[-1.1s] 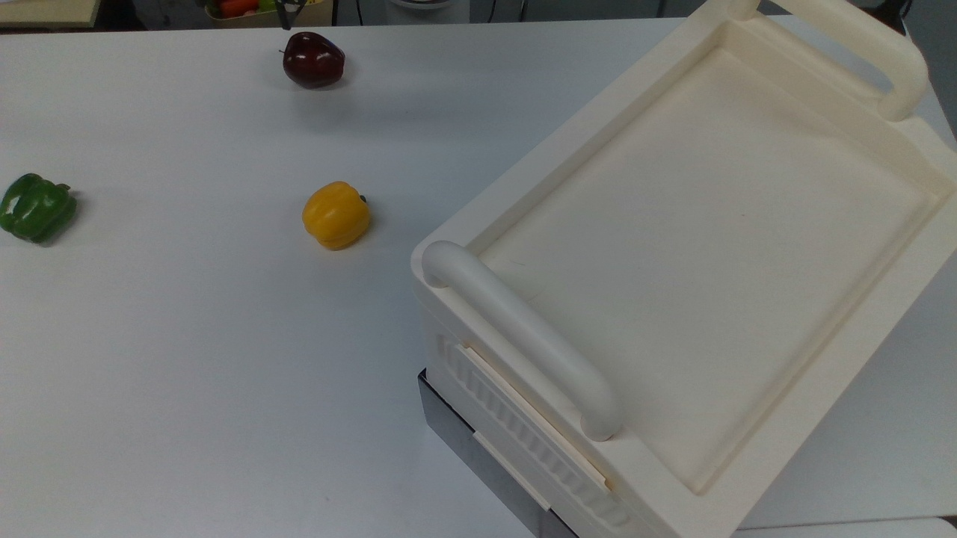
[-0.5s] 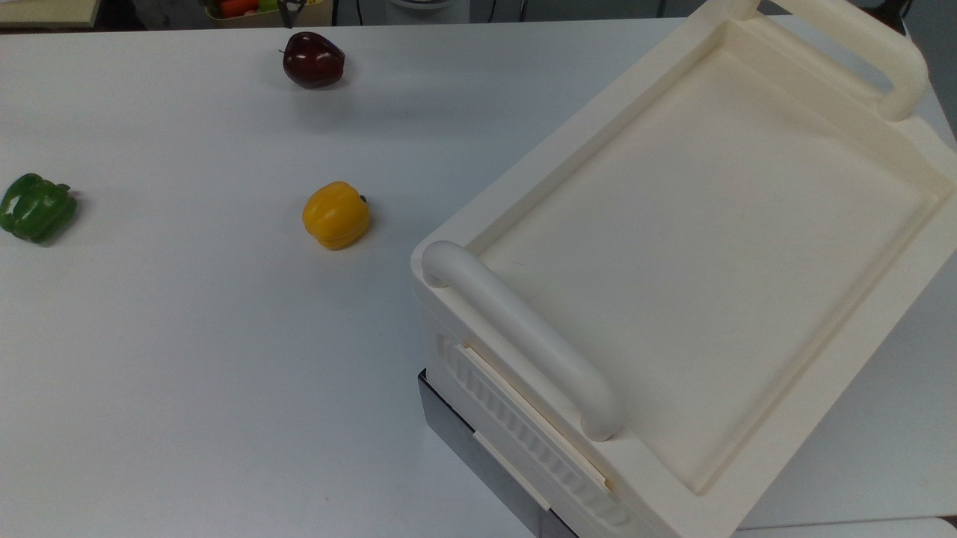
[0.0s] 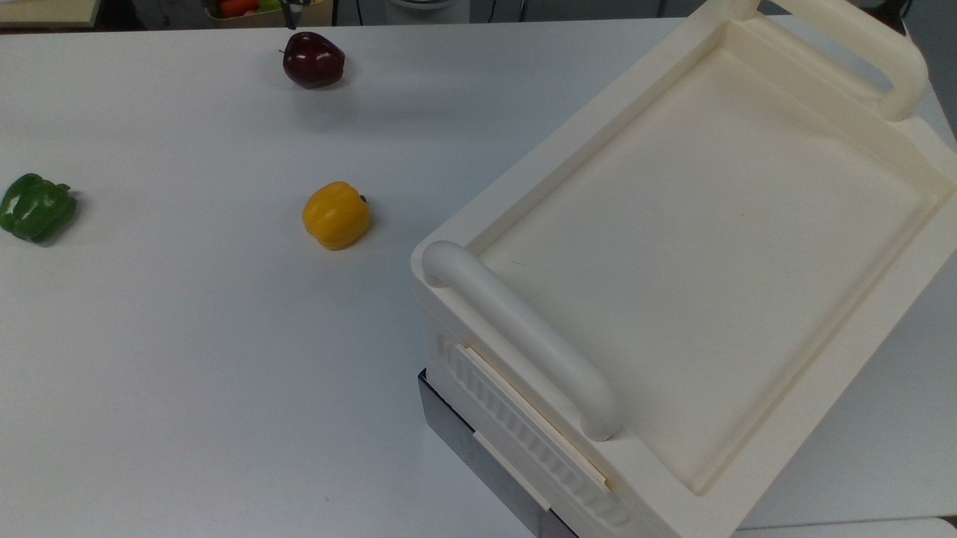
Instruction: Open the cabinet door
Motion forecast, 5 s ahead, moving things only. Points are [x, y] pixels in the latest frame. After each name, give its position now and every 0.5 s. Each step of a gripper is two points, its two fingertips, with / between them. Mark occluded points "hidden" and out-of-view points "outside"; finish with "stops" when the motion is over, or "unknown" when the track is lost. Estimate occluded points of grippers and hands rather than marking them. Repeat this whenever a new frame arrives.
white cabinet door with copper handle: hidden hidden hidden hidden hidden hidden hidden hidden hidden [546, 142] [495, 123]
gripper: [220, 5]/[297, 24] [242, 17]/[319, 32] [276, 45]/[352, 44] [320, 92]/[401, 73] [441, 94]/[519, 58] [557, 102]/[620, 64] [600, 141]/[633, 120] [621, 135]/[631, 129] [618, 133]/[628, 126] [566, 102]/[576, 95] [475, 84]/[508, 63]

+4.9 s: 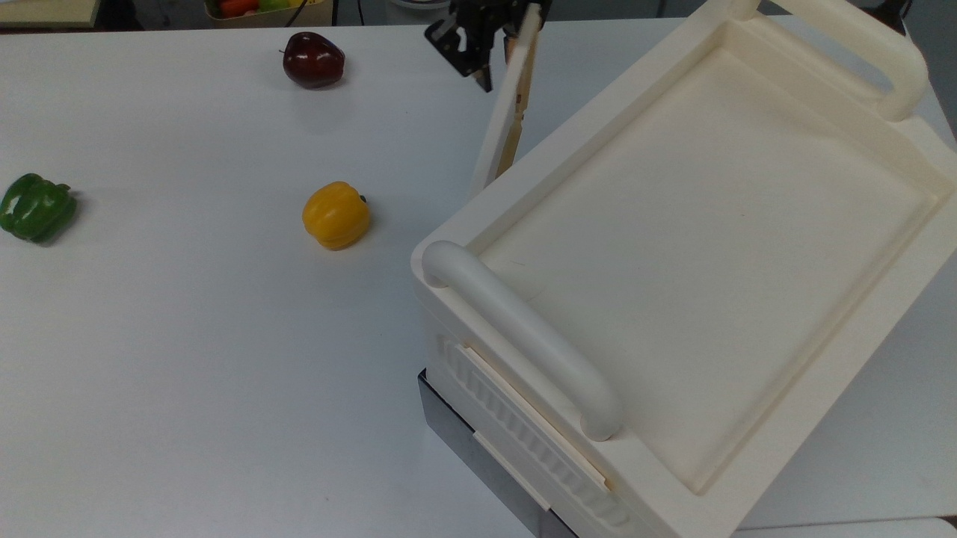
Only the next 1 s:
white cabinet door with copper handle: [501, 124] [461, 120] [432, 120]
gripper: [489, 82]/[514, 66] [364, 55]/[437, 23] [268, 24]/[348, 15]

